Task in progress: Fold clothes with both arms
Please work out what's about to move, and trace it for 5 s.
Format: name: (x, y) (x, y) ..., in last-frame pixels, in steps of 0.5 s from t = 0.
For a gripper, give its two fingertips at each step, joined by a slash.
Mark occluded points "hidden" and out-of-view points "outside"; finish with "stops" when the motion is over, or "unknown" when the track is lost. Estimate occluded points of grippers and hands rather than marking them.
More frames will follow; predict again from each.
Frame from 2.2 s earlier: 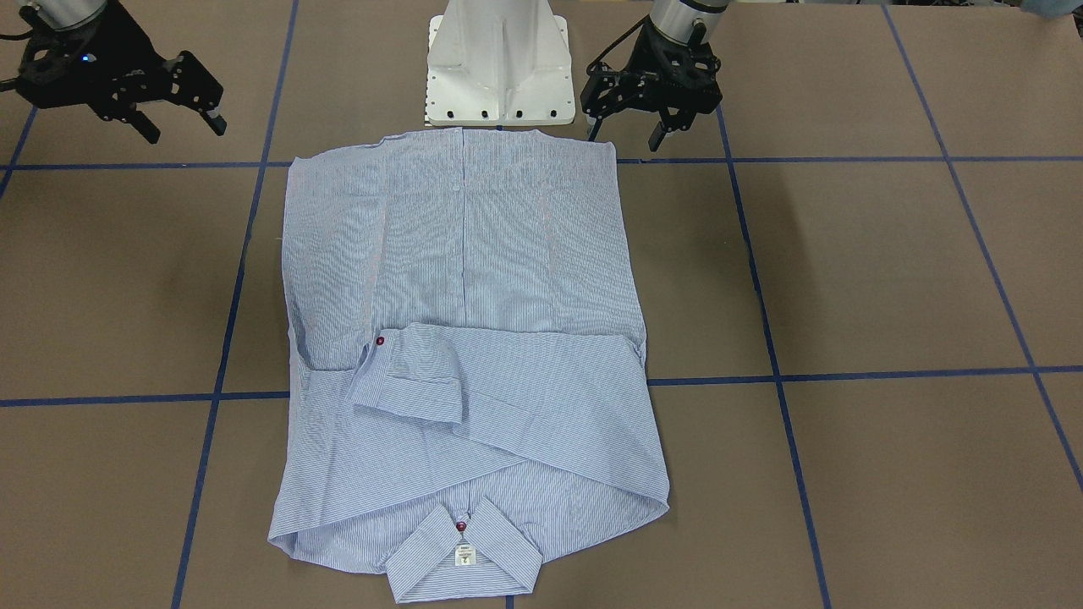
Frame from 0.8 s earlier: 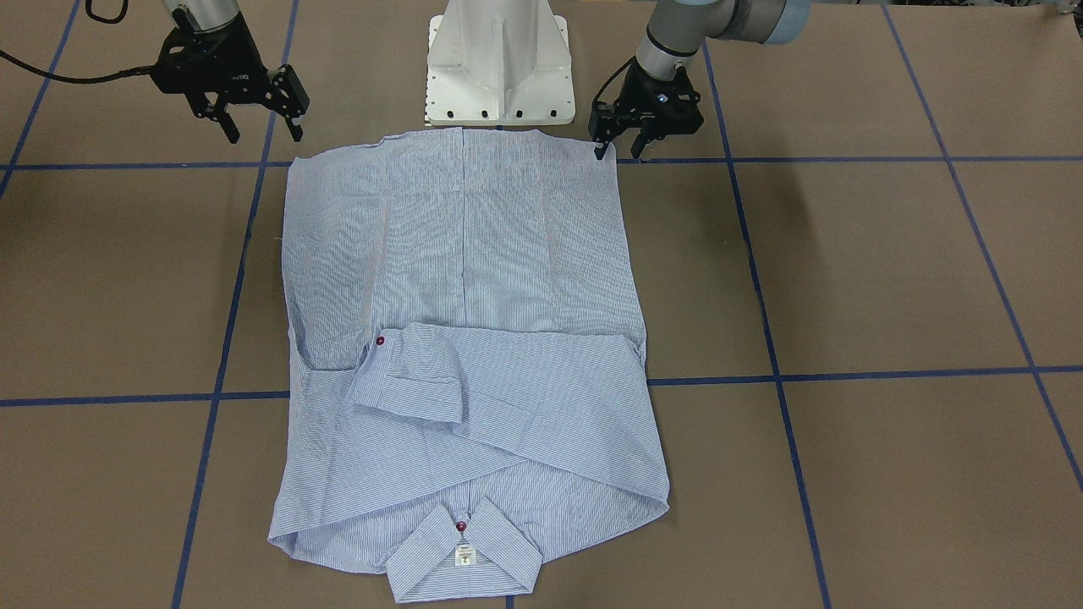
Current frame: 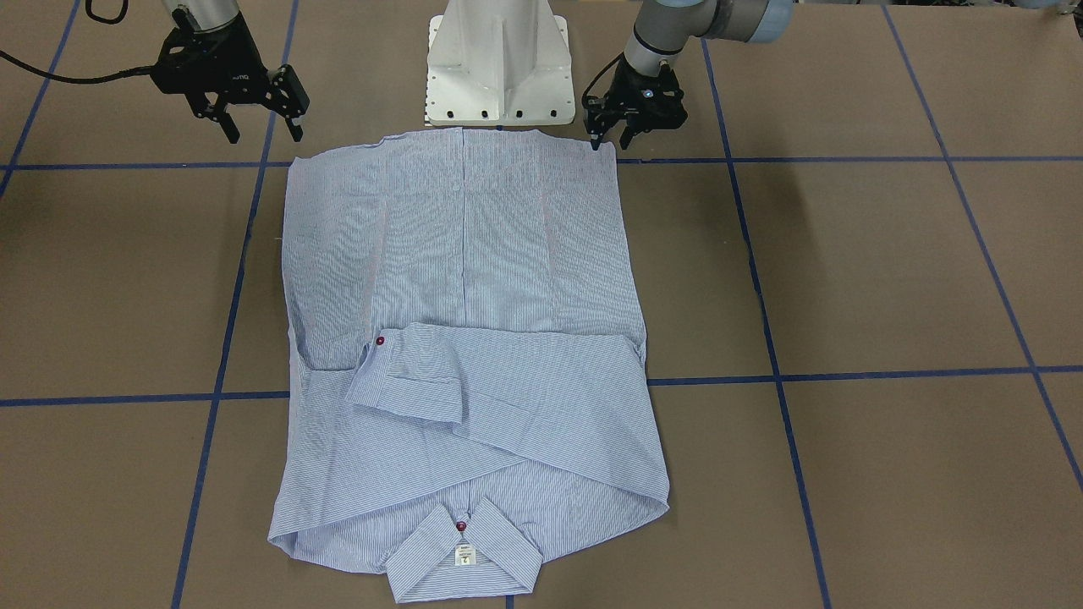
robot's left gripper: (621, 147)/(594, 147) (616, 147)/(592, 147) (617, 148)/(594, 149) (618, 150)/(596, 151) (608, 151)/(605, 151) (607, 150)/(606, 150) (602, 145)/(601, 145) stops
robot's right gripper: (298, 141)/(240, 143) (298, 141)/(240, 143) (298, 141)/(240, 143) (298, 141)/(240, 143) (298, 141)/(240, 143) (299, 140)/(241, 142) (304, 139)/(248, 139) (316, 155)/(265, 157) (308, 160)/(265, 162) (304, 165)/(267, 166) (304, 168)/(272, 169)

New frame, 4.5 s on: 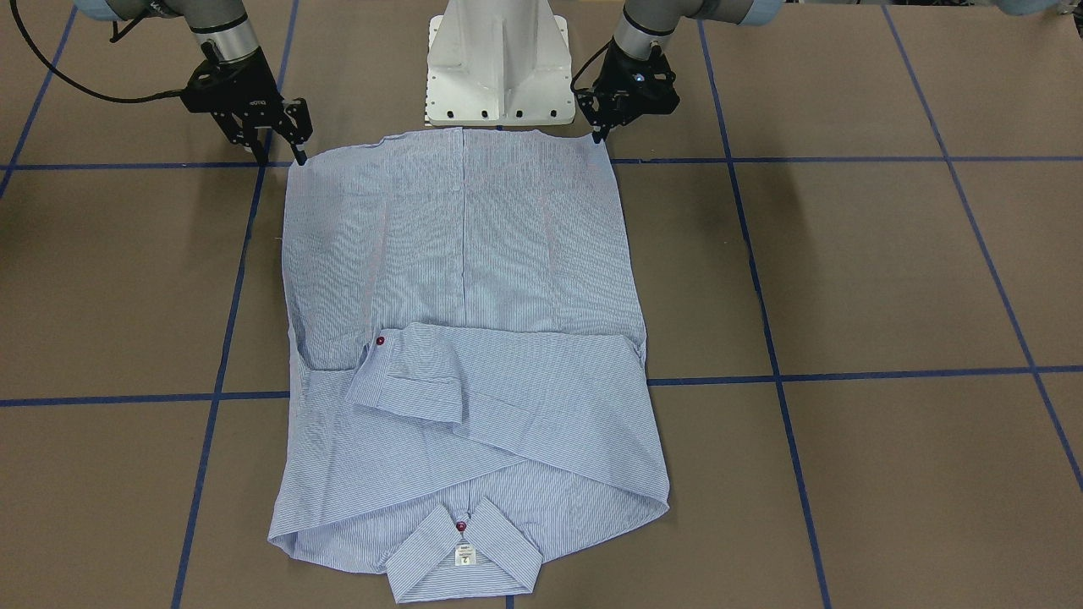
blue striped shirt: (464, 359) (464, 359) (464, 359) (464, 359) (464, 359) (464, 359) (469, 311) (476, 253) (482, 258) (487, 297) (489, 324)
robot's left gripper: (598, 141)/(597, 141) (597, 140)/(596, 140) (597, 139)/(596, 139) (597, 139)/(596, 139) (597, 139)/(596, 139) (597, 139)/(596, 139) (592, 103)/(591, 103) (604, 5)/(603, 5) (604, 72)/(603, 72) (651, 162)/(650, 162) (676, 221)/(675, 221)
robot's right gripper: (304, 165)/(267, 166) (304, 168)/(272, 169) (308, 168)/(280, 169) (310, 169)/(285, 170) (306, 169)/(295, 170) (304, 166)/(304, 166) (313, 132)/(313, 132) (309, 45)/(309, 45) (309, 87)/(309, 87) (304, 190)/(304, 190) (273, 271)/(273, 271)

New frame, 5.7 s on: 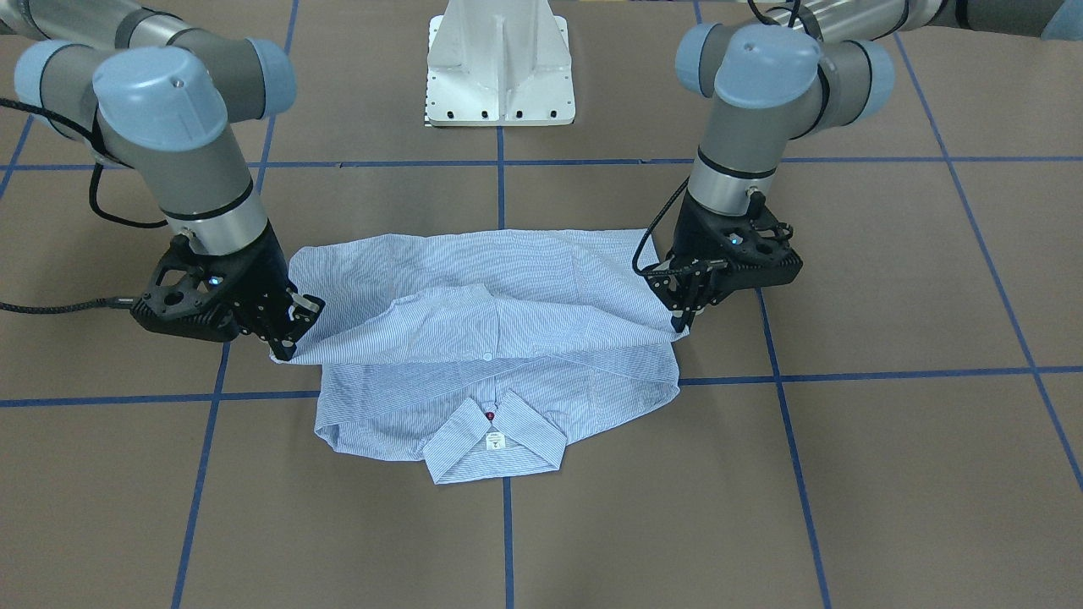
blue striped shirt: (491, 342) (488, 342) (487, 342) (487, 342) (487, 342) (487, 342) (487, 342) (491, 341) (495, 340) (515, 358) (538, 380)
robot's left gripper: (680, 328)/(679, 328) (683, 356)/(680, 356) (710, 332)/(665, 329) (726, 296)/(667, 288) (689, 263)/(637, 252) (664, 250)/(626, 242) (654, 244)/(621, 236) (646, 240)/(622, 234) (643, 236)/(642, 236) (691, 270)/(690, 270) (740, 402)/(740, 402)
robot's right gripper: (289, 355)/(289, 355) (292, 389)/(290, 388) (323, 385)/(283, 381) (328, 363)/(259, 359) stops

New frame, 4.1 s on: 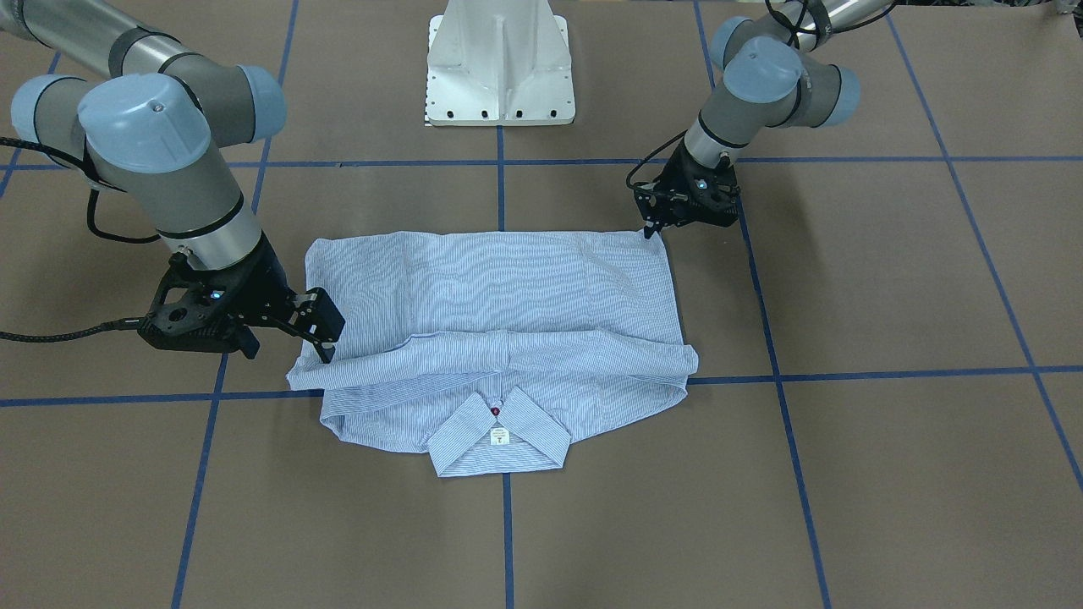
blue striped shirt: (496, 340) (519, 361) (542, 383) (565, 404) (568, 406) (569, 406) (569, 406) (569, 406) (562, 395) (552, 378) (546, 364)
robot's left gripper: (647, 236)/(647, 236) (702, 283)/(702, 283) (742, 425)/(742, 425) (733, 507)/(732, 507) (773, 450)/(725, 440) (801, 405)/(736, 390) (799, 400)/(735, 386) stops
robot's right gripper: (328, 358)/(259, 354) (329, 357)/(260, 354) (331, 356)/(262, 353) (333, 355)/(264, 352) (373, 338)/(308, 333) (425, 312)/(372, 295) (440, 297)/(402, 275) (452, 285)/(419, 265) (436, 283)/(426, 277) (433, 241)/(432, 240) (445, 202)/(444, 201)

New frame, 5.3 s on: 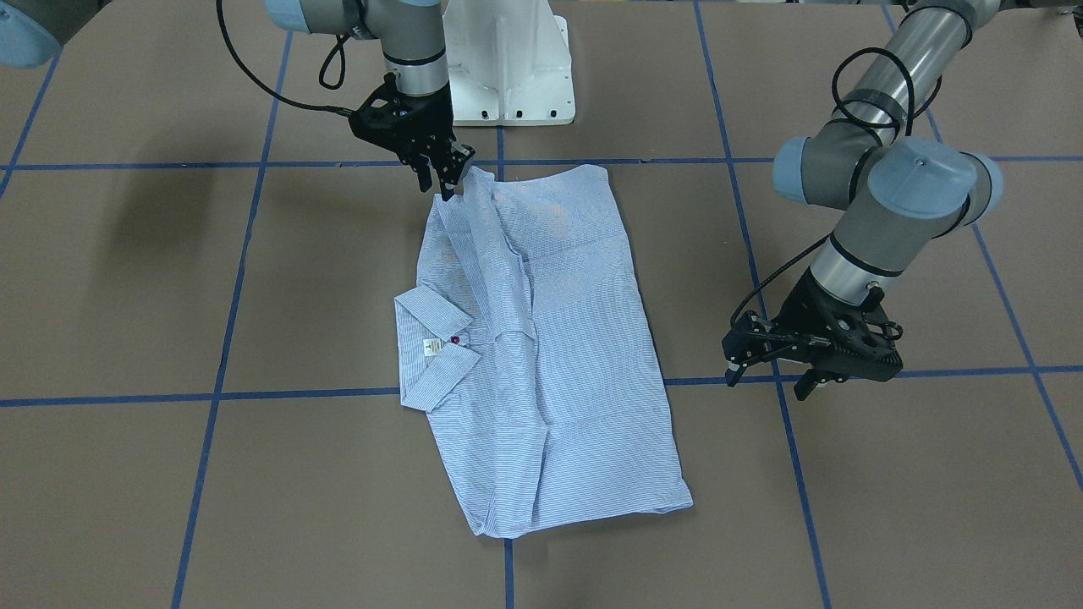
robot's left gripper: (794, 396)/(730, 382) (792, 388)/(729, 374) (795, 364)/(734, 347) (826, 337)/(767, 315) (843, 331)/(784, 306) stops
robot's right gripper: (446, 199)/(429, 192) (461, 210)/(401, 203) (477, 233)/(410, 234) (528, 275)/(461, 274) (556, 297)/(497, 300) (549, 291)/(505, 302) (534, 290)/(497, 304) (535, 287)/(498, 299) (510, 294)/(474, 308) (395, 308)/(351, 326) (309, 281)/(252, 301)

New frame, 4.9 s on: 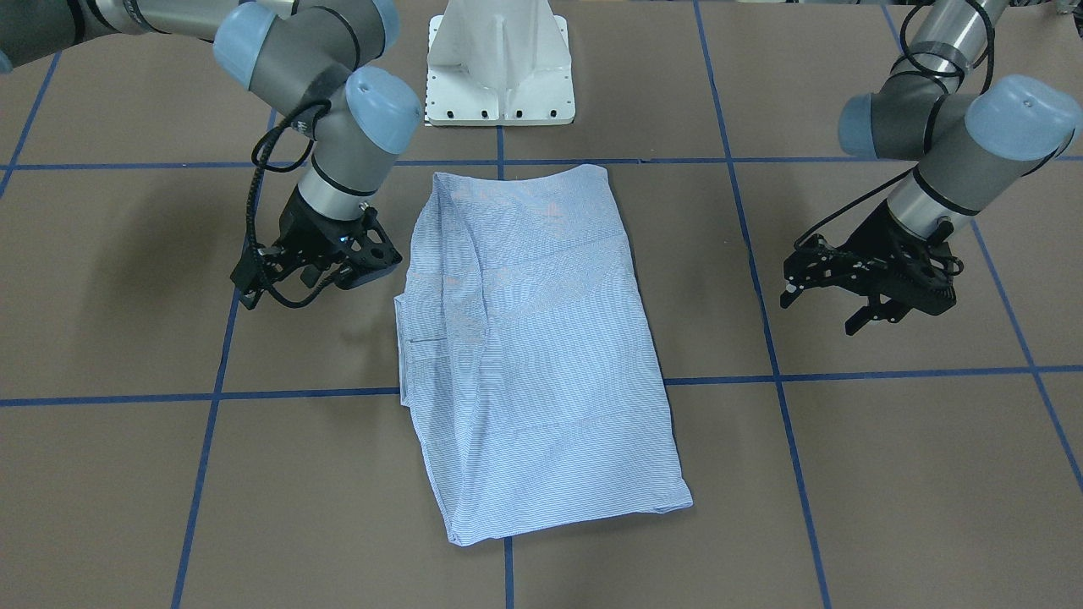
robot's right gripper: (305, 285)/(251, 305) (379, 286)/(318, 305) (484, 338)/(425, 351) (505, 385)/(447, 395) (487, 392)/(432, 404) (470, 390)/(416, 402) (455, 387)/(402, 402) (478, 404)/(421, 413) (469, 406)/(413, 415) (440, 384)/(387, 399) (389, 386)/(335, 403)

